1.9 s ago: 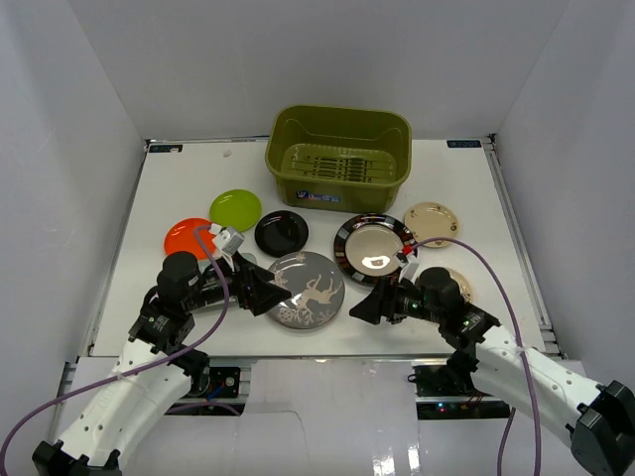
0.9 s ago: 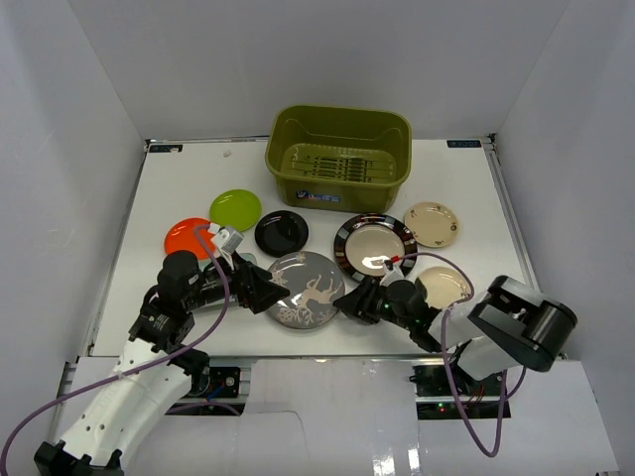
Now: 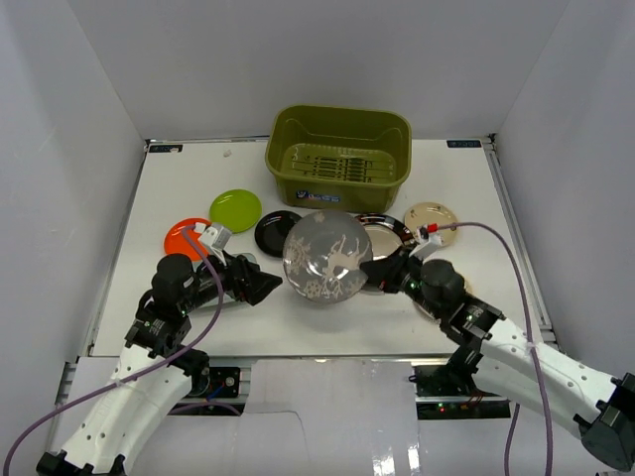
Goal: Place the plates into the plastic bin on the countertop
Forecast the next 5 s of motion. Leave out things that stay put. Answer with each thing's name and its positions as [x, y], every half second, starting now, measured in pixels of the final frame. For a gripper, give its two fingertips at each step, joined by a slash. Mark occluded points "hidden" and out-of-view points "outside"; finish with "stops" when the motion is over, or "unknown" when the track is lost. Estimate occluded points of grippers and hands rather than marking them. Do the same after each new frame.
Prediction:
gray reindeer plate: [327, 256] [335, 133] [328, 154] [323, 168] [322, 169] [322, 169] [322, 169] [322, 169] [322, 169] hidden [322, 169]
plate with dark striped rim: [375, 250] [375, 250] [375, 250] [375, 250] [375, 250] [377, 249] [344, 272] [337, 284] [332, 283] [326, 163] [338, 135]
robot's left gripper: [260, 266]/[281, 278] [257, 266]/[279, 276] [262, 270]/[284, 278] [291, 289]/[313, 285] [320, 277]/[341, 272] [341, 257]/[344, 255] [315, 267]/[315, 267] [297, 279]/[297, 279] [287, 271]/[303, 272] [215, 239]/[245, 244] [227, 249]/[259, 257]
robot's right gripper: [362, 263]/[362, 263] [367, 133]/[367, 133] [352, 156]/[352, 157] [348, 152]/[368, 155] [364, 160]/[383, 160] [375, 256]/[388, 255] [376, 269]/[397, 268] [360, 295]/[378, 293] [361, 286]/[361, 286] [359, 164]/[360, 164] [361, 140]/[361, 141]

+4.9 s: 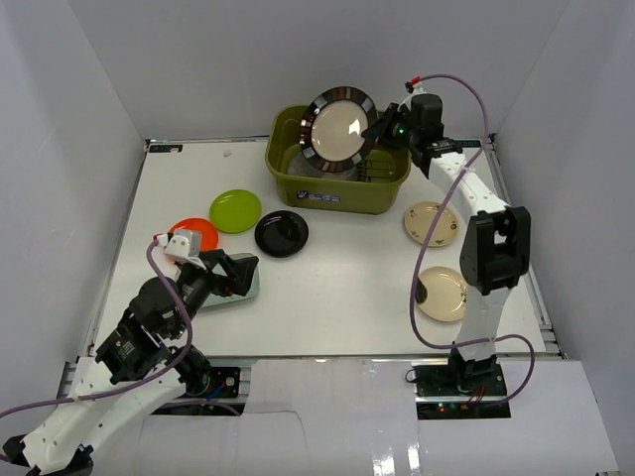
plate with dark striped rim: [338, 129] [337, 158] [335, 169] [330, 169] stops
pale blue rectangular plate: [218, 282] [218, 282] [218, 282] [218, 282] [218, 282] [219, 282] [255, 264] [318, 168] [334, 152] [331, 167] [330, 167]
robot's left gripper: [225, 249]/[256, 256] [225, 247]/[257, 254] [222, 246]/[254, 251] [216, 244]/[249, 247] [211, 243]/[244, 245] [213, 244]/[246, 246] [209, 244]/[242, 245] [208, 243]/[241, 243] [218, 243]/[251, 242] [243, 243]/[273, 239] [220, 260]/[241, 241]
robot's right gripper: [362, 133]/[363, 133] [357, 162]/[361, 163] [353, 156]/[377, 162] [334, 175]/[357, 175] [262, 284]/[279, 281] [251, 281]/[255, 281] [291, 279]/[291, 279] [362, 161]/[362, 161] [367, 160]/[367, 160] [354, 152]/[377, 159] [338, 202]/[347, 202]

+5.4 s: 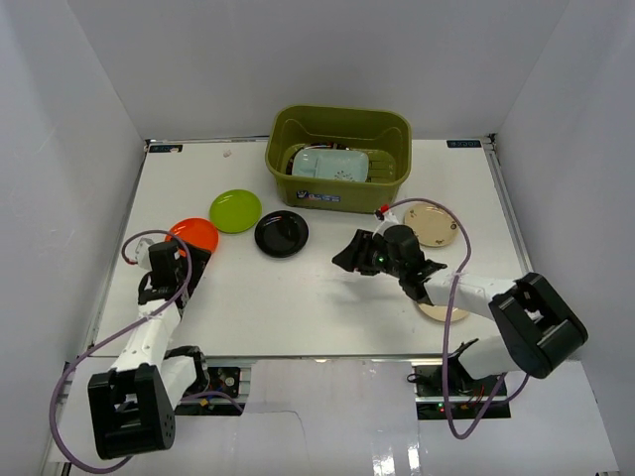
orange plate: [192, 241] [192, 241] [193, 243] [216, 213] [287, 148] [333, 145] [342, 164] [338, 166] stops
black plate: [282, 233] [282, 233] [282, 233] [290, 249] [308, 271] [333, 250] [360, 201] [360, 163] [347, 150] [339, 159] [338, 160]
robot's left gripper: [194, 277]/[207, 252] [186, 273]/[192, 253] [182, 259]/[182, 259] [179, 248]/[179, 248] [274, 146]/[274, 146] [317, 152]/[317, 152] [314, 155]/[332, 148] [235, 162]/[257, 153] [218, 237]/[235, 219] [216, 237]/[227, 219] [220, 219]/[220, 219]
robot's right gripper: [333, 258]/[346, 260] [313, 252]/[324, 258] [299, 231]/[309, 237] [306, 240]/[306, 240] [332, 273]/[332, 273] [363, 258]/[363, 258] [394, 199]/[394, 199] [385, 139]/[385, 139] [364, 144]/[374, 147] [421, 159]/[421, 159] [462, 228]/[471, 244]

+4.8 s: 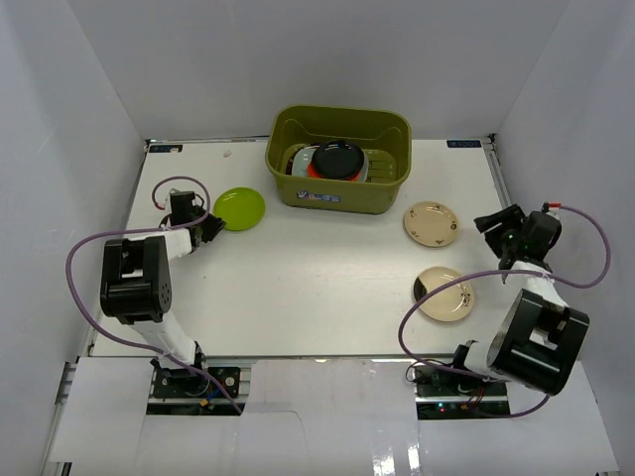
beige floral plate: [432, 224] [431, 223] [433, 214] [435, 174] [370, 118] [335, 158] [331, 159] stops
lime green plate: [239, 208] [235, 211] [212, 226] [211, 228] [211, 228] [213, 226] [212, 221] [255, 180] [297, 159] [332, 141] [354, 149]
cream plate with dark patch: [443, 294] [443, 294] [443, 294] [443, 294] [443, 294] [443, 294] [443, 294] [443, 294] [443, 294] [430, 280] [428, 263]
robot's left gripper: [220, 225]/[223, 222] [213, 201]/[213, 201] [236, 123]/[236, 123] [191, 219]/[206, 202] [187, 251]/[197, 229] [191, 240]/[196, 227] [193, 234]/[193, 234] [214, 183]/[214, 183] [272, 169]/[272, 169] [305, 142]/[305, 142] [330, 146]/[330, 146]
robot's right gripper: [476, 218]/[486, 232] [448, 232]/[455, 243] [453, 228]/[453, 228] [476, 180]/[476, 180] [395, 121]/[395, 121] [353, 148]/[366, 152] [383, 182]/[407, 186] [447, 248]/[472, 269] [456, 289]/[476, 317] [452, 292]/[454, 295] [452, 274]/[452, 274]

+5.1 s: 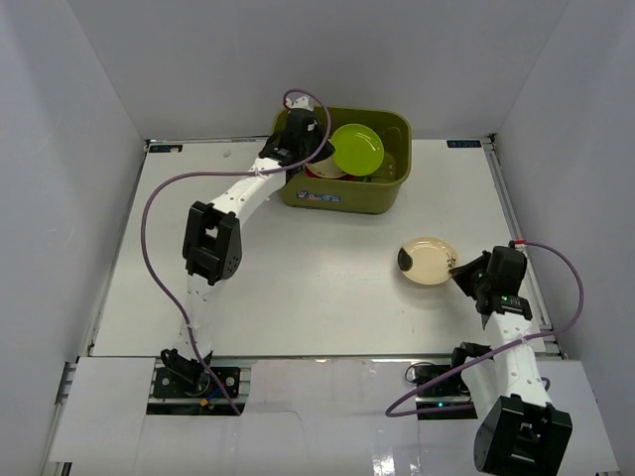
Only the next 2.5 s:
lime green plate: [356, 150] [341, 150] [336, 154] stops
cream plate with dark patch: [428, 261] [438, 214] [383, 154] [333, 162] stops
robot's left gripper: [331, 148]/[331, 148] [312, 150]/[323, 146] [306, 117]/[333, 110] [242, 151]/[274, 149] [237, 200]/[268, 202] [221, 213]/[251, 221]
robot's right gripper: [452, 271]/[452, 271] [465, 225]/[465, 225] [412, 156]/[412, 156] [346, 147]/[361, 153] [370, 154]/[398, 158] [414, 245]/[442, 237]

